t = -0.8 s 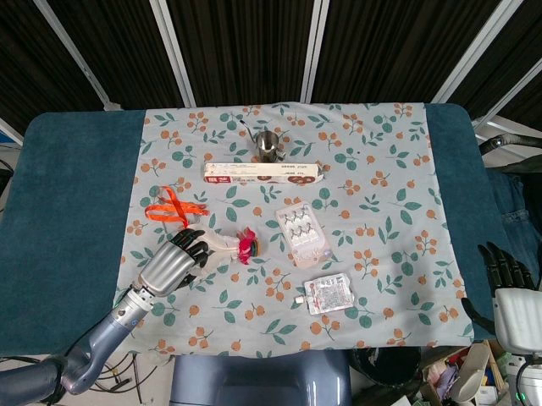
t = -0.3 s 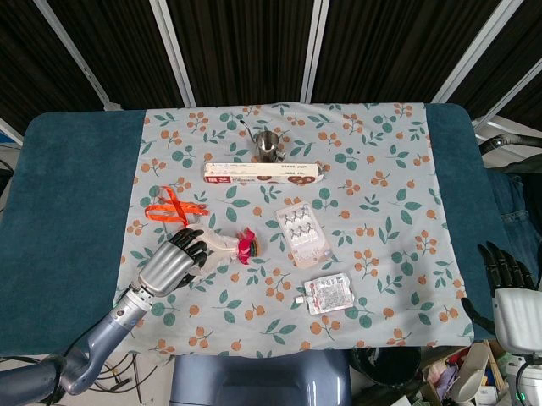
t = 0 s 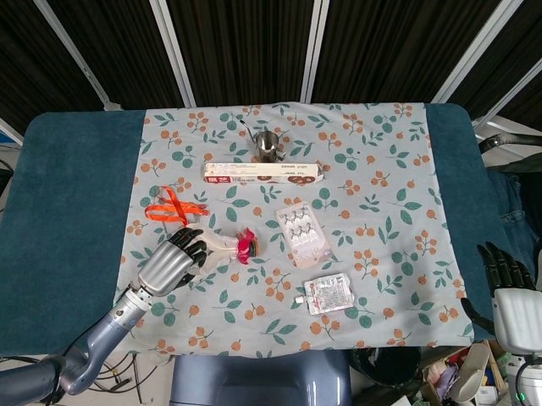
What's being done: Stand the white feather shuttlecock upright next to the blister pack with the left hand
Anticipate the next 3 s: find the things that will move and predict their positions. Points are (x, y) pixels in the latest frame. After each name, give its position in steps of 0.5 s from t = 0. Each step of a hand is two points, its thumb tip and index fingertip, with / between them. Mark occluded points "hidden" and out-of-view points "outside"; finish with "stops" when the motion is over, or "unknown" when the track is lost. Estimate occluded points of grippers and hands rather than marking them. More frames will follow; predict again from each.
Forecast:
white feather shuttlecock with pink base: (223, 247) (222, 246) (231, 239) (247, 232) (262, 236) (267, 240) (268, 241)
left robot hand: (194, 275)/(200, 266) (194, 274)/(200, 265) (203, 266)/(210, 257) (230, 256)/(244, 243) (267, 253)/(290, 240) (271, 243)/(296, 216) (173, 238)/(189, 190)

